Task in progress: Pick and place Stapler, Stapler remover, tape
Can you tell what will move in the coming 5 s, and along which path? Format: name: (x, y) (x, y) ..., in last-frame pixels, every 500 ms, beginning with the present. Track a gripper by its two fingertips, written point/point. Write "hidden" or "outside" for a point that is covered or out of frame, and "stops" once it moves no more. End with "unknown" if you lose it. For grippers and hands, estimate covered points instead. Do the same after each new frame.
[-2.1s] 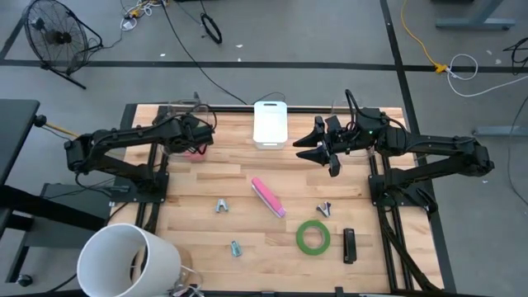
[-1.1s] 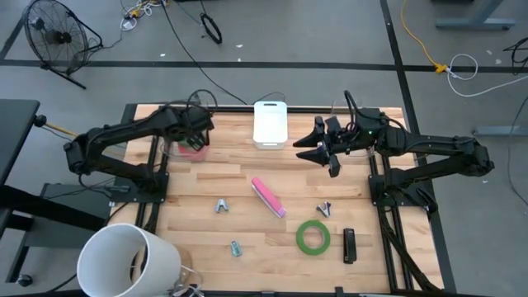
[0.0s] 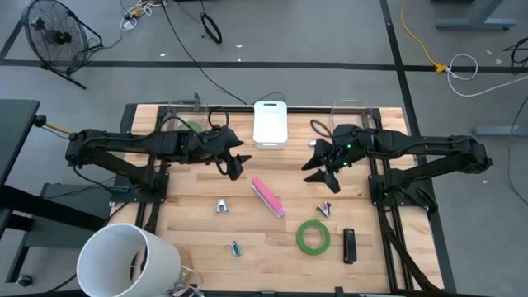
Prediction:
green tape roll: (313, 238) (313, 238) (313, 238) (313, 238) (313, 238) (313, 237) (313, 235) (314, 222) (300, 186) (292, 160) (289, 144)
robot's left gripper: (244, 143)/(251, 156) (244, 143)/(251, 156) (243, 143)/(250, 157) (243, 143)/(250, 157) (243, 143)/(250, 157) (243, 143)/(250, 157) (243, 143)/(250, 157) (244, 143)/(251, 156) (248, 140)/(255, 154) (262, 145)/(265, 160) (268, 142)/(267, 158)
robot's right gripper: (304, 182)/(302, 171) (307, 200)/(302, 185) (309, 220)/(304, 205) (312, 232)/(307, 218) (310, 231)/(305, 217) (309, 228)/(306, 218) (309, 225)/(307, 221) (310, 210)/(309, 206) (301, 173)/(301, 168) (291, 143)/(293, 138) (290, 130)/(291, 126)

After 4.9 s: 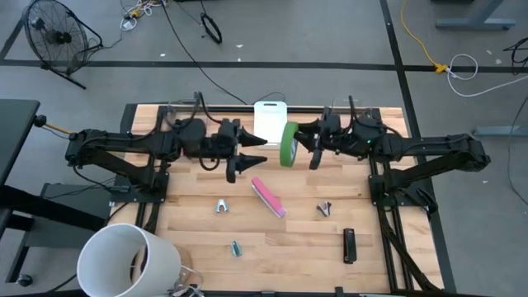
green tape roll: (289, 144) (290, 143) (290, 143) (289, 145) (288, 147) (287, 149) (282, 153) (282, 153) (282, 153) (282, 150) (270, 144)
robot's left gripper: (267, 142)/(267, 158) (273, 146)/(270, 162) (285, 151)/(282, 167) (286, 150)/(283, 166) (288, 152)/(285, 167) (290, 154)/(287, 169) (290, 155)/(287, 169) (290, 158)/(288, 168) (290, 160)/(288, 167) (289, 159)/(288, 165) (286, 149)/(286, 155)
robot's right gripper: (289, 131)/(291, 127) (290, 130)/(291, 125) (289, 130)/(291, 126) (289, 133)/(290, 129) (288, 134)/(289, 130) (287, 137)/(288, 133) (283, 140)/(284, 136) (283, 140)/(284, 135) (282, 141)/(283, 136) (282, 144)/(284, 134) (300, 134)/(303, 119)

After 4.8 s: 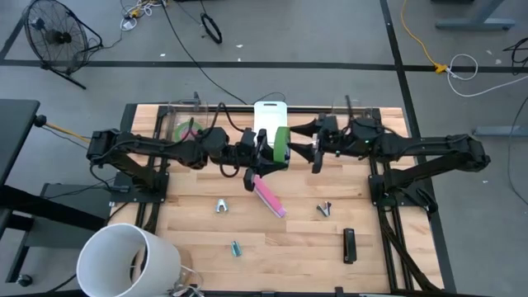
green tape roll: (281, 148) (254, 138) (227, 128) (201, 121) (184, 117) (177, 116) (180, 123) (182, 127) hidden hidden hidden
robot's left gripper: (290, 158)/(288, 164) (272, 138)/(272, 143) (242, 132)/(245, 137) (209, 128)/(213, 132) (191, 125)/(195, 128) (186, 122)/(191, 125) (186, 131)/(191, 134) (192, 132)/(197, 135) (190, 130)/(200, 137) (196, 133)/(208, 143) (217, 123)/(227, 135)
robot's right gripper: (288, 144)/(290, 129) (311, 130)/(315, 116) (308, 133)/(313, 119) (308, 134)/(313, 119) (308, 136)/(312, 122) (308, 136)/(312, 121) (308, 136)/(312, 121) (308, 136)/(312, 122) stops

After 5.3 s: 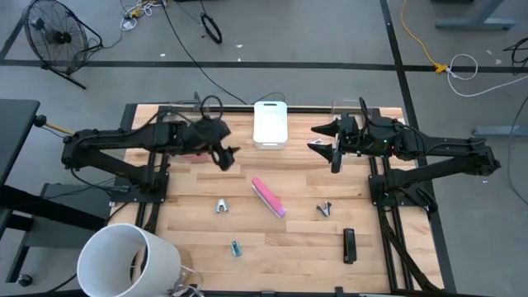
robot's left gripper: (232, 134)/(240, 149) (249, 156)/(251, 174) (265, 169)/(266, 186) (269, 174)/(265, 192) (269, 186)/(262, 201) (268, 177)/(261, 191) (266, 174)/(256, 186) (263, 178)/(253, 190) (263, 182)/(253, 193) (260, 185)/(255, 191) (260, 185)/(256, 190)
robot's right gripper: (307, 145)/(311, 130) (307, 144)/(311, 130) (309, 154)/(311, 138) (309, 157)/(311, 142) stops

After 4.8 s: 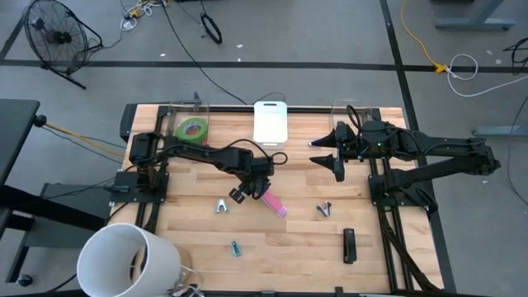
pink stapler: (269, 198) (270, 200) (285, 189) (294, 158) (299, 134) (292, 133) (291, 137) stops
robot's left gripper: (260, 185)/(255, 190) (260, 190)/(256, 196) (274, 179)/(270, 185) (279, 148)/(276, 156) (280, 124)/(278, 133) (274, 125)/(272, 133) (270, 129)/(268, 137) stops
robot's right gripper: (310, 158)/(312, 144) (309, 157)/(311, 142) (317, 142)/(318, 126) (335, 131)/(338, 115) (332, 136)/(336, 120) (323, 144)/(327, 128) (312, 141)/(317, 124) (303, 142)/(307, 125) (291, 148)/(295, 132) (291, 145)/(293, 137) (292, 146)/(294, 138)

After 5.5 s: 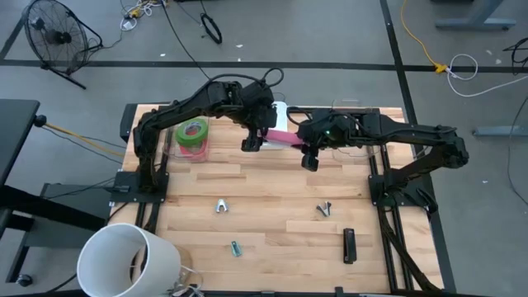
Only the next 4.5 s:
pink stapler: (290, 139) (299, 125) (315, 118) (320, 116) (324, 115) (326, 112) (324, 109) (327, 106) (341, 105) (356, 106)
robot's left gripper: (268, 120)/(265, 141) (261, 112)/(260, 133) (265, 121)/(265, 129) (265, 126)/(265, 127) (284, 136)/(284, 136) (287, 154)/(287, 154) (264, 155)/(264, 155) (251, 145)/(251, 145) stops
robot's right gripper: (293, 145)/(295, 137) (308, 134)/(311, 126) (324, 128)/(327, 120) (331, 125)/(335, 119) (331, 125)/(336, 119) (334, 124)/(338, 118) (333, 124)/(338, 118) (330, 115)/(336, 111) (342, 115)/(349, 112) (357, 112)/(365, 110)

